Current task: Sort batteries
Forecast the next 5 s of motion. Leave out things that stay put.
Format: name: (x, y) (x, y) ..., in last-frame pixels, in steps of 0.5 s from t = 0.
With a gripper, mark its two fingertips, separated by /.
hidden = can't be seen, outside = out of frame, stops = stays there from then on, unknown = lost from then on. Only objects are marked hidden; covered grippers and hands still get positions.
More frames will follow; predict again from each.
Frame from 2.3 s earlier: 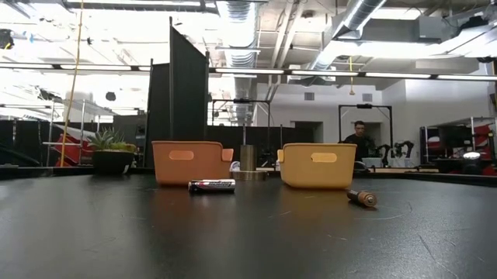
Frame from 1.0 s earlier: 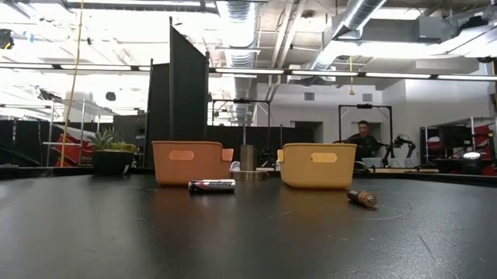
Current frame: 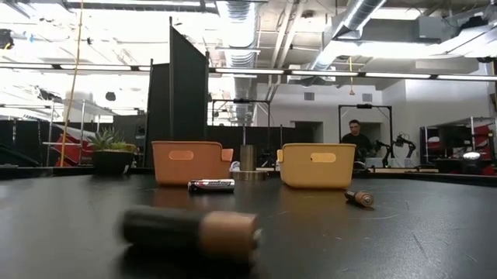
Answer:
black and copper battery: (190, 232) (264, 198) (278, 191) (293, 184) stops
right gripper: outside outside outside outside outside (233, 51)/(231, 49) (260, 83)/(257, 81) (294, 135)/(291, 131) (286, 167)/(283, 164) (288, 172)/(286, 169) (291, 184)/(288, 180)

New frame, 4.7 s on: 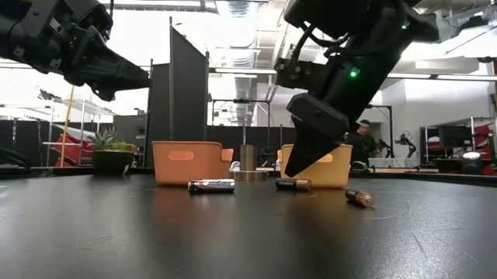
black and copper battery: (293, 184) (293, 184) (290, 186) (287, 187) (296, 173) (300, 120) hidden hidden hidden hidden hidden
black and copper battery: (360, 198) (360, 198) (360, 198) (360, 198) (360, 198) (360, 198) (361, 198) (361, 198) (363, 199) (372, 200) (370, 188)
left gripper: (149, 82)/(151, 80) (149, 82)/(151, 80) (149, 82)/(151, 80) (150, 82)/(151, 80) (150, 82)/(151, 80) (149, 84)/(150, 82) (154, 91)/(157, 88) (183, 98)/(190, 97) (205, 109)/(213, 106) (215, 116)/(221, 113) (212, 118)/(217, 115)
right gripper: (290, 175)/(287, 172) (291, 191)/(289, 185) (290, 191)/(288, 186) (289, 191)/(287, 186) (298, 177)/(296, 173) (305, 127)/(303, 124) (330, 139)/(323, 136) (385, 136)/(347, 130) (410, 172)/(352, 158) (407, 209)/(356, 195) (387, 194)/(361, 189)

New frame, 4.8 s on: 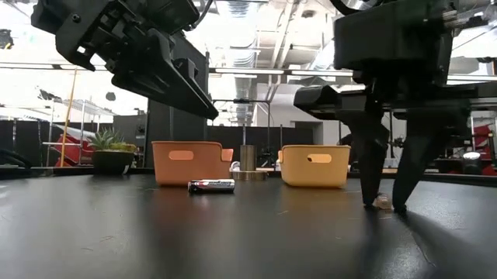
silver Energizer battery: (212, 185) (212, 185) (212, 185) (212, 185) (212, 185) (212, 185) (216, 186) (220, 187) (222, 188) (225, 188) (206, 123)
black and copper battery: (381, 201) (354, 167) (332, 139) hidden hidden hidden hidden hidden hidden hidden hidden
orange plastic bin: (192, 163) (192, 163) (192, 163) (192, 163) (192, 163) (192, 163) (189, 161) (185, 161) (181, 163) stops
left gripper: (213, 117)/(218, 114) (210, 120)/(215, 117) (206, 123)/(211, 120) (197, 131)/(203, 128) (189, 151)/(197, 147) (193, 174)/(204, 168) (203, 187)/(212, 179) (206, 193)/(212, 185) (211, 194)/(214, 188) (215, 193)/(217, 188) (195, 130)/(198, 125)
right gripper: (399, 209)/(370, 205) (368, 171)/(348, 166) (339, 141)/(327, 136) (319, 145)/(312, 141) (295, 122)/(292, 119) (272, 64)/(269, 62) (290, 30)/(287, 27) (321, 20)/(317, 18) (353, 17)/(349, 16) (402, 53)/(399, 50) outside

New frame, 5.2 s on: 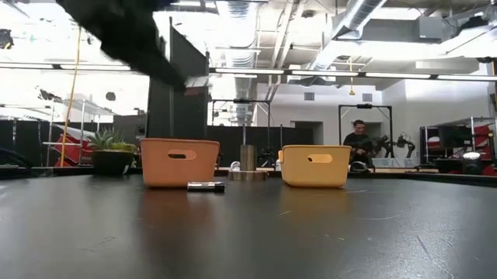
silver Energizer battery: (193, 82) (182, 136) hidden hidden hidden hidden hidden hidden hidden hidden hidden
silver and black battery: (206, 187) (206, 187) (206, 187) (206, 187) (205, 187) (204, 187) (194, 183) (108, 196) (19, 208) (13, 212) (6, 216)
left gripper: (182, 88)/(185, 84) (171, 139)/(173, 136) (168, 142)/(175, 138) (165, 112)/(169, 110) (131, 119)/(137, 115) (129, 119)/(134, 115) (128, 118)/(133, 114) (132, 109)/(137, 106) (0, 124)/(59, 126) (0, 163)/(45, 162) (0, 202)/(30, 198)
right gripper: outside (311, 59)/(306, 54) (217, 145)/(213, 140) (214, 179)/(210, 175) (212, 194)/(209, 187) (212, 192)/(209, 186) (207, 188)/(203, 184) (175, 106)/(172, 102) (180, 113)/(176, 109) (179, 110)/(175, 106) (178, 107)/(174, 102)

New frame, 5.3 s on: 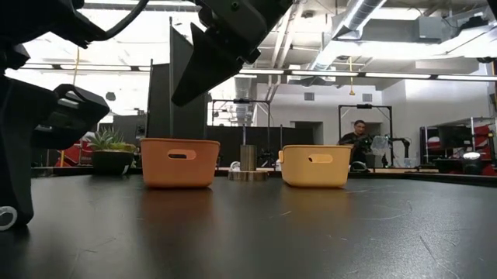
silver and black battery: (2, 218) (44, 205) (92, 149) (155, 108) hidden hidden hidden hidden hidden hidden hidden
left gripper: (0, 225)/(22, 219) (39, 212)/(66, 206) (88, 155)/(105, 150) (160, 111)/(169, 107) (187, 118)/(193, 114) (185, 109)/(190, 105) (158, 74)/(160, 71) (136, 69)/(138, 67) (127, 72)/(130, 71) (123, 68)/(125, 66) (118, 64)/(121, 62)
right gripper: (178, 105)/(173, 100) (192, 66)/(187, 62) (208, 46)/(203, 41) (221, 39)/(216, 34) outside outside (387, 26)/(384, 23) (365, 51)/(362, 48) (381, 74)/(378, 71) (388, 71)/(386, 68) (396, 67)/(393, 64)

